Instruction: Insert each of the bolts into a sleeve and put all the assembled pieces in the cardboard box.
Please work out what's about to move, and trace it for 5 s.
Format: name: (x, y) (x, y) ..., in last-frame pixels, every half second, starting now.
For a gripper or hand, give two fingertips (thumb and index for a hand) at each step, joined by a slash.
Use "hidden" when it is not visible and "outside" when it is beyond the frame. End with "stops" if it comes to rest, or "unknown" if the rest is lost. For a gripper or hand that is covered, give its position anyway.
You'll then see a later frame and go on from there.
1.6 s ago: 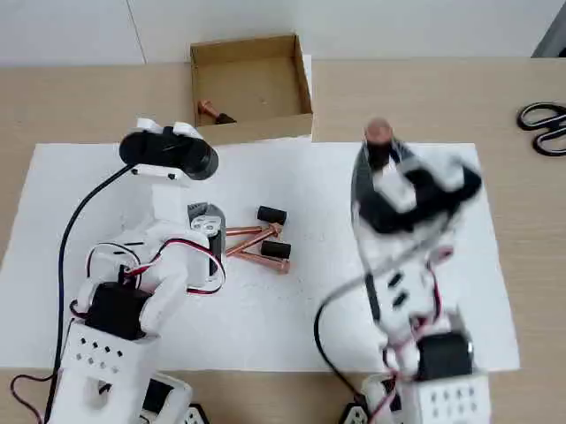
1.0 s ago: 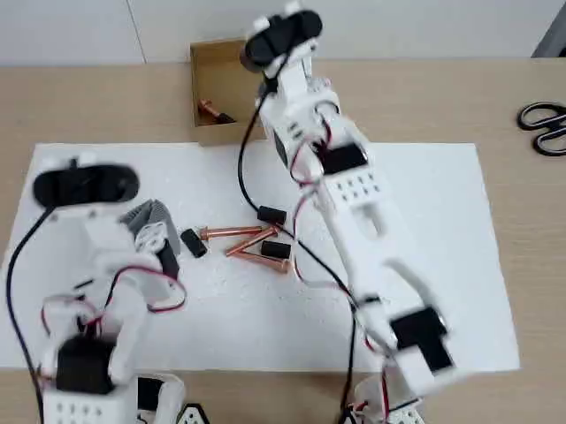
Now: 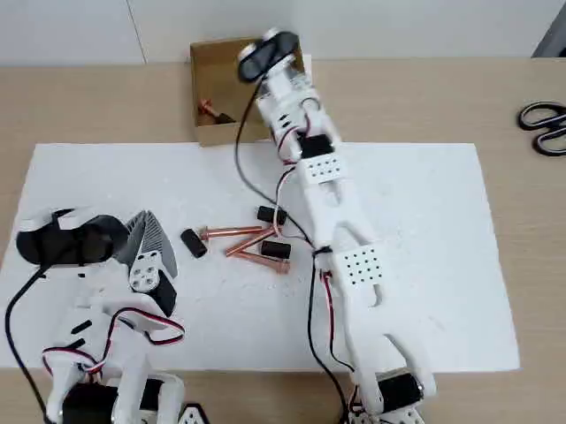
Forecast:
left gripper: (143, 210)/(149, 210) (143, 210)/(149, 210) (143, 210)/(149, 210) (143, 210)/(149, 210) (143, 209)/(149, 209) (174, 213)/(180, 213) (176, 222)/(182, 222) (177, 231)/(184, 231) (175, 234)/(181, 234) stops
right gripper: (274, 87)/(289, 80) (273, 87)/(292, 78) (270, 78)/(295, 65) (263, 56)/(298, 37) (248, 40)/(301, 13) (483, 53)/(552, 48) (415, 128)/(471, 119) (348, 202)/(390, 190) (312, 211)/(345, 198) (289, 209)/(315, 193) (271, 212)/(289, 190)

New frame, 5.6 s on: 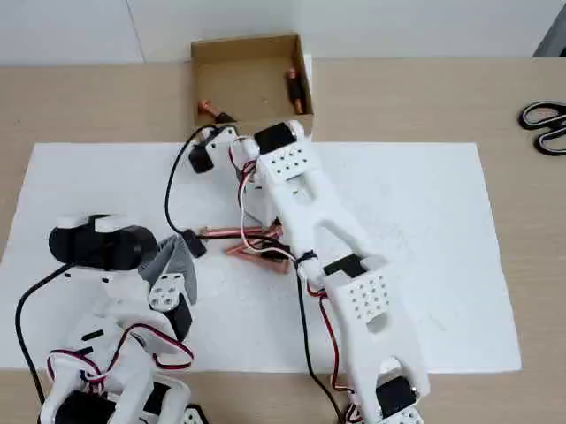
left gripper: (174, 234)/(180, 234) (174, 234)/(180, 234) (174, 234)/(180, 234) (175, 234)/(181, 234) (175, 234)/(181, 234) (175, 234)/(181, 234) (176, 233)/(183, 233) (187, 229)/(193, 230) (207, 225)/(215, 228) (196, 221)/(209, 225) (182, 198)/(201, 213)
right gripper: (266, 225)/(274, 201) (267, 227)/(274, 208) (268, 228)/(273, 212) (279, 207)/(287, 193) (297, 175)/(307, 162) (326, 142)/(345, 131) (348, 194)/(368, 185) (343, 186)/(362, 181) (368, 187)/(387, 184) (370, 192)/(389, 188) (370, 193)/(389, 188)

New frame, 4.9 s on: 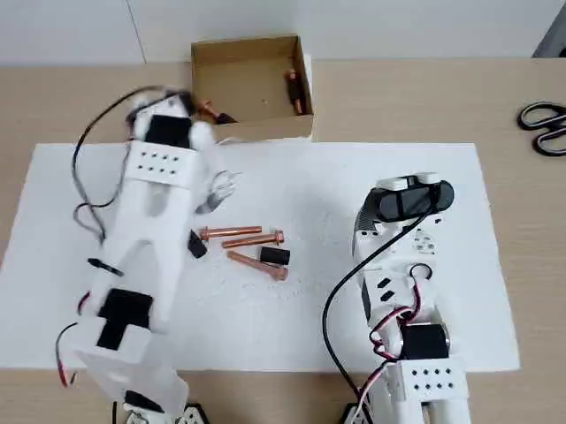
copper bolt: (230, 232) (230, 232) (230, 232) (230, 232) (230, 232) (230, 232) (232, 230) (235, 227) (233, 185) (242, 139) hidden
copper bolt: (253, 240) (253, 240) (253, 240) (253, 240) (253, 240) (253, 240) (252, 255) (251, 279) (232, 309) (197, 330) (172, 334)
copper bolt: (258, 265) (258, 265) (258, 265) (258, 265) (258, 265) (258, 265) (248, 278) (231, 300) (193, 321) hidden hidden
black sleeve: (274, 256) (274, 256) (274, 256) (274, 256) (274, 256) (274, 256) (272, 274) (268, 304) (256, 378) hidden hidden
black sleeve: (194, 243) (194, 243) (194, 243) (194, 243) (194, 243) (194, 243) (186, 247) (173, 254) hidden hidden (133, 280)
left gripper: (181, 199)/(201, 212) (187, 194)/(204, 216) (200, 206)/(212, 230) (206, 214)/(215, 238) (208, 218)/(214, 242) (209, 222)/(213, 247) (211, 221)/(213, 242) (214, 216)/(213, 231) (221, 167)/(216, 179) (230, 122)/(239, 121) (276, 98)/(292, 96)
right gripper: (371, 193)/(390, 188) (366, 193)/(386, 189) (366, 193)/(386, 189) (367, 194)/(387, 189) (369, 194)/(388, 189) (371, 194)/(390, 190) (371, 194)/(391, 190) (371, 194)/(391, 190) (371, 194)/(391, 190) (371, 194)/(391, 190) (353, 196)/(372, 191)

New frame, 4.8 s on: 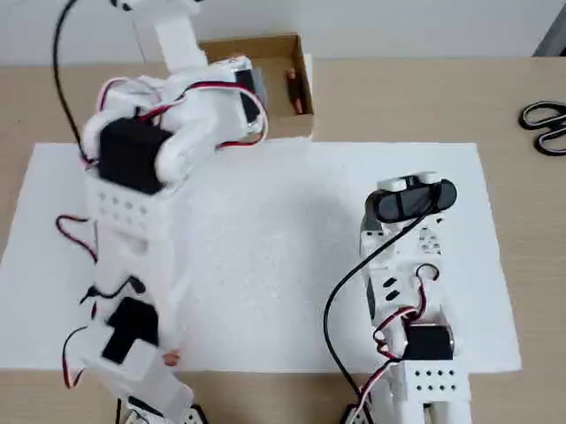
black sleeve: hidden hidden (332, 190) (320, 195) (308, 201) (303, 204) (308, 205) (314, 205) hidden hidden hidden
copper bolt: hidden (328, 134) (225, 183) (242, 173) (259, 162) (274, 157) (285, 159) (295, 161) (306, 166) (315, 169) (319, 170)
left gripper: (244, 80)/(258, 74) (324, 125)/(342, 129) (208, 166)/(232, 171) (222, 158)/(246, 161) (236, 150)/(260, 150) (250, 145)/(273, 144) (264, 145)/(286, 145) (277, 144)/(298, 147) (292, 151)/(313, 155) (305, 156)/(326, 161) (310, 155)/(332, 162)
right gripper: (371, 194)/(391, 190) (325, 200)/(343, 192) (323, 194)/(341, 185) (311, 199)/(329, 190) (298, 204)/(318, 194) (293, 207)/(313, 197) (298, 207)/(318, 197) (303, 207)/(324, 197) stops

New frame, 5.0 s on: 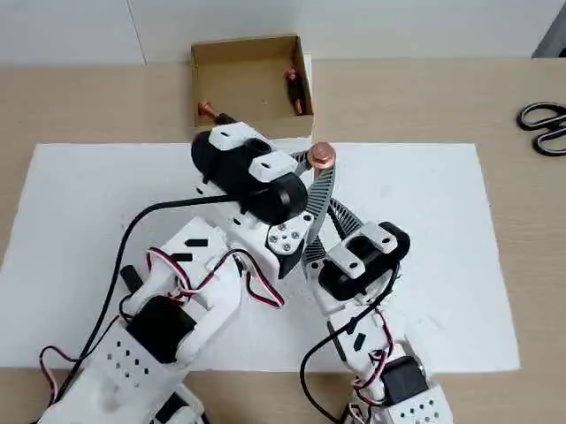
black sleeve: hidden hidden hidden (315, 209) (315, 209) (336, 204) hidden hidden hidden hidden hidden
copper bolt: (319, 170) (319, 185) (318, 198) (316, 203) (315, 204) (336, 198) hidden hidden hidden hidden hidden
black sleeve: hidden hidden hidden hidden hidden (40, 276) (78, 262) (126, 245) (166, 233) (173, 239) hidden
left gripper: (310, 155)/(332, 162) (312, 175)/(332, 182) (307, 187)/(345, 213) (294, 186)/(338, 219) (246, 152)/(295, 162) (175, 184)/(190, 185) (162, 191)/(169, 192) (165, 188)/(172, 188) (167, 185)/(174, 185) (166, 185)/(173, 185) (160, 184)/(167, 185)
right gripper: (304, 207)/(325, 197) (305, 207)/(325, 198) (305, 208)/(325, 198) (304, 207)/(325, 197) (303, 207)/(325, 197) (325, 199)/(347, 191) (324, 162)/(345, 155) (316, 118)/(335, 112) (303, 80)/(320, 74) (274, 72)/(290, 66) (270, 83)/(286, 76)
hand on the left: outside (251, 422)/(247, 416) (245, 422)/(229, 414) (237, 422)/(213, 413) outside (50, 283)/(42, 261) (75, 285)/(70, 260) (107, 289)/(106, 259) (142, 306)/(144, 275) (183, 357)/(183, 332) (197, 317)/(207, 289)

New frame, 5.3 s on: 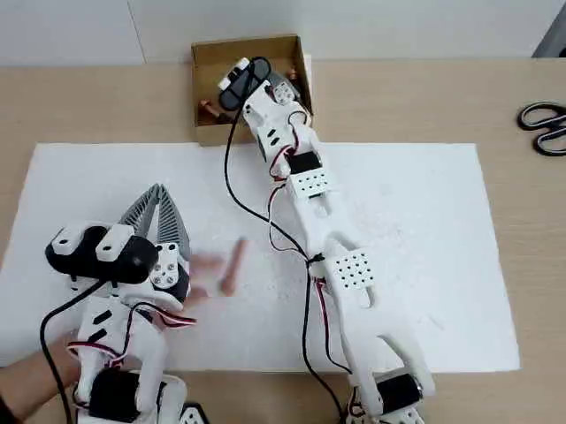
copper bolt: (233, 267) (298, 234) (325, 216) (325, 216) hidden (325, 216) stops
left gripper: (157, 184)/(163, 185) (157, 184)/(163, 185) (157, 184)/(163, 185) (156, 185)/(163, 186) (155, 191)/(162, 191) (32, 246)/(39, 248) outside outside outside outside outside
right gripper: (268, 89)/(283, 82) (261, 72)/(284, 50) (263, 39)/(297, 20) (287, 66)/(322, 49) (253, 186)/(273, 161) (240, 211)/(254, 184) (188, 244)/(193, 216) (170, 259)/(168, 230) (174, 255)/(171, 233) (179, 252)/(175, 236) (222, 201)/(225, 184)
hand on the left: (205, 293)/(221, 262) (103, 315)/(96, 278) outside outside outside outside outside outside outside outside outside

